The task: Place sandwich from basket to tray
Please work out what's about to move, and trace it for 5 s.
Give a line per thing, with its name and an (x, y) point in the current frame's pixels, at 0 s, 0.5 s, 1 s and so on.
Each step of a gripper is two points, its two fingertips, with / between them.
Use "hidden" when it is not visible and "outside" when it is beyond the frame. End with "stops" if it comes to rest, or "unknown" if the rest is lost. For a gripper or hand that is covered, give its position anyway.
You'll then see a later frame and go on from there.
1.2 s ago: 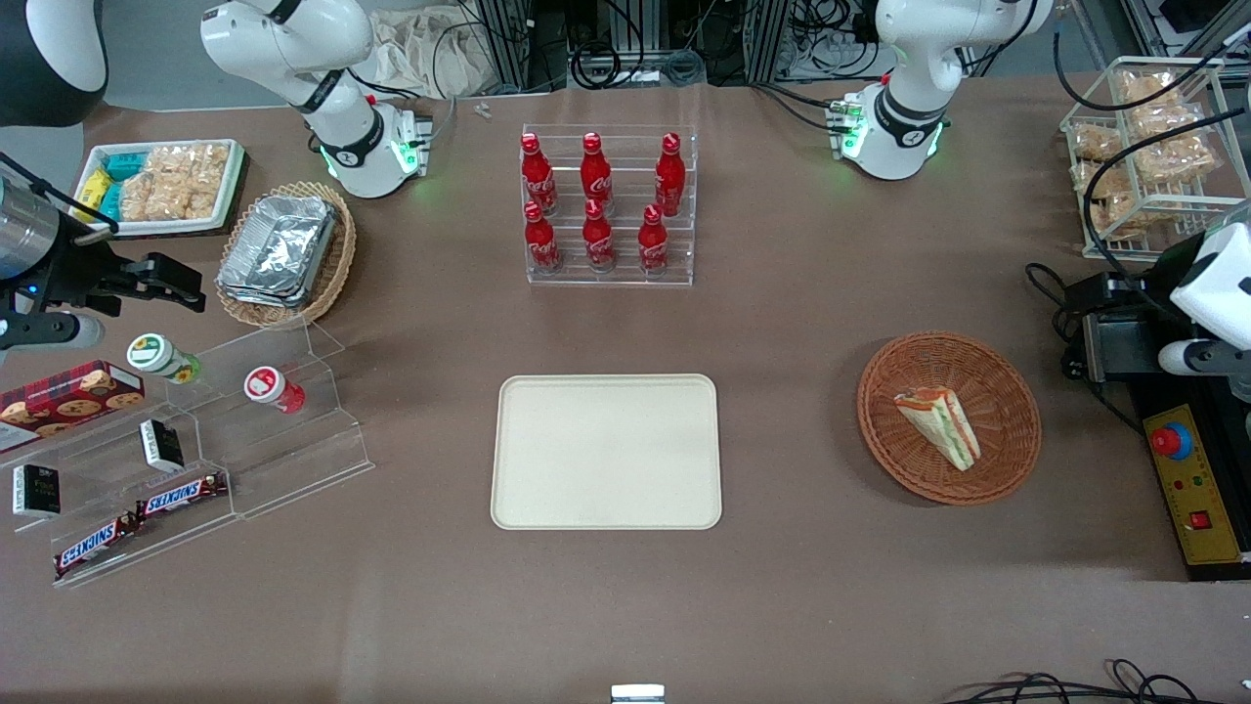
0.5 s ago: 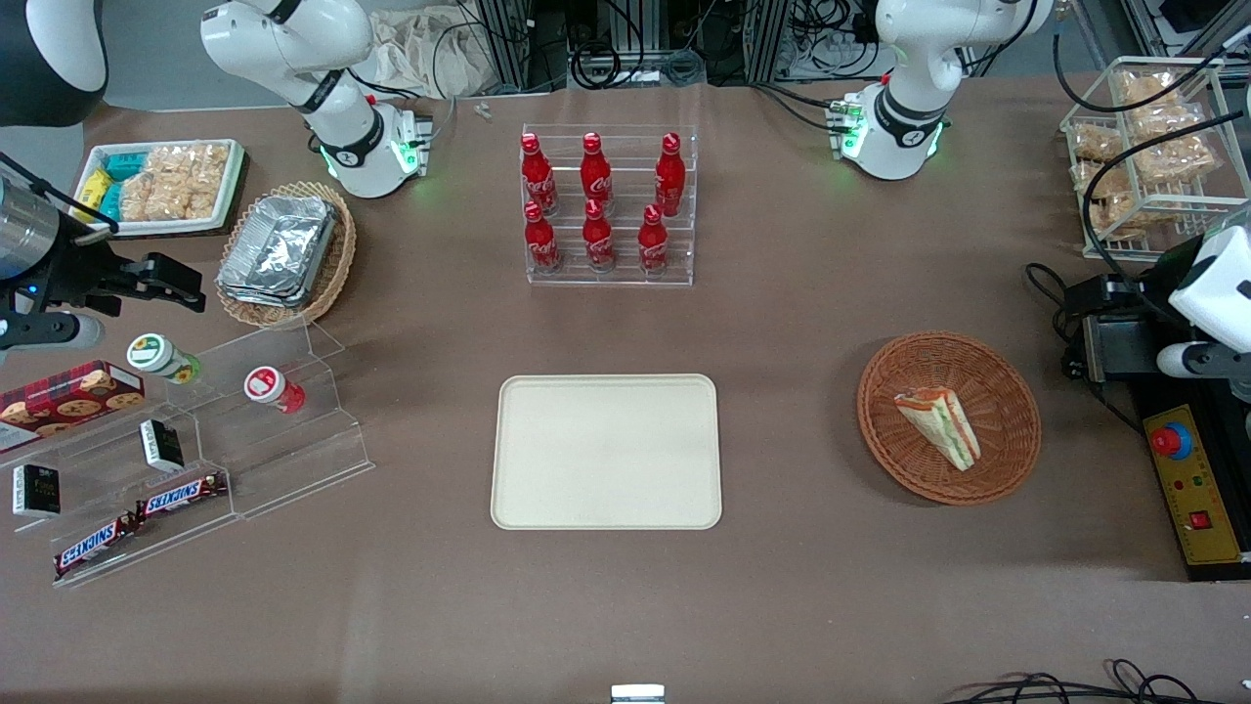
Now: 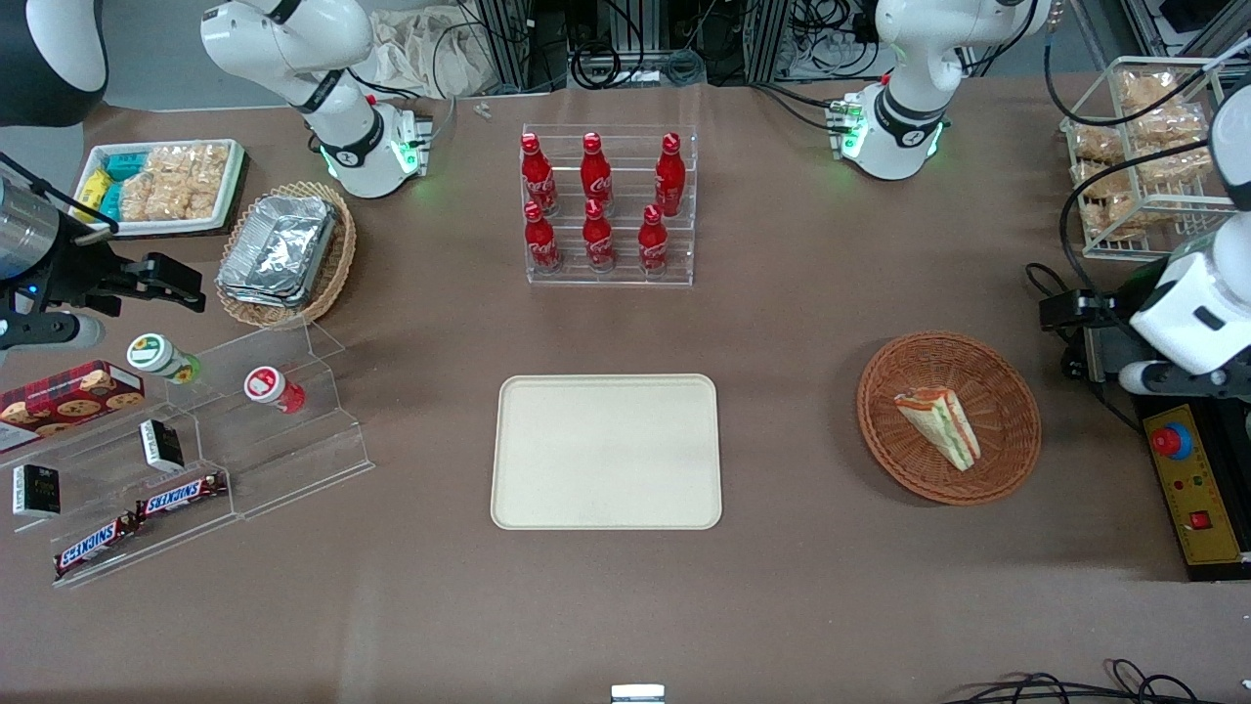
wrapped triangular sandwich: (942, 424) (942, 424) (942, 424) (942, 424) (942, 424) (942, 424) (942, 424) (942, 424) (948, 408) (916, 387) (852, 378)
gripper: (1043, 333)/(1122, 334) (999, 345)/(1064, 344) (961, 389)/(1019, 375) (946, 412)/(994, 388) (939, 433)/(980, 405) (946, 438)/(988, 409) (944, 440)/(984, 410) (933, 441)/(970, 412) (942, 423)/(957, 411) (984, 368)/(995, 361) (909, 351)/(920, 347)

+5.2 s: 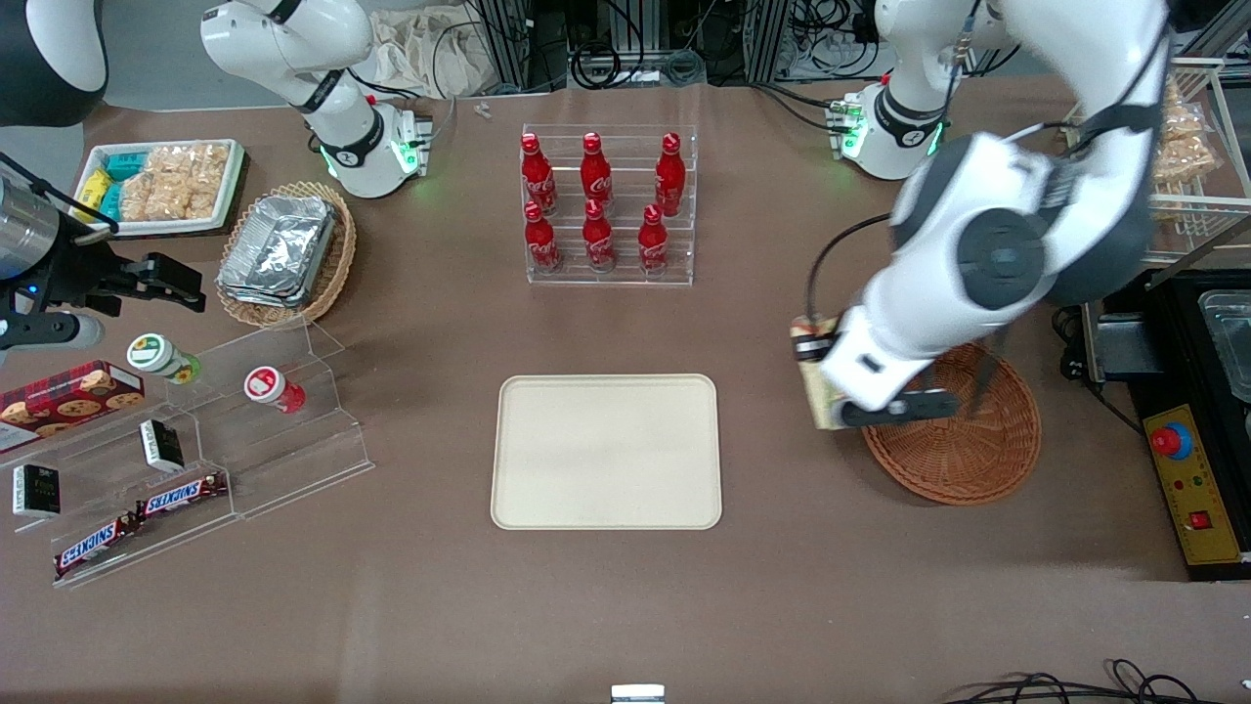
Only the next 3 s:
wrapped triangular sandwich: (821, 374) hidden hidden hidden (684, 436) stops
gripper: (820, 367)/(832, 366) (718, 422)/(728, 422) (693, 438)/(701, 438) (672, 434)/(695, 434) (679, 419)/(735, 418) (829, 398)/(897, 378) (943, 345)/(1018, 322)

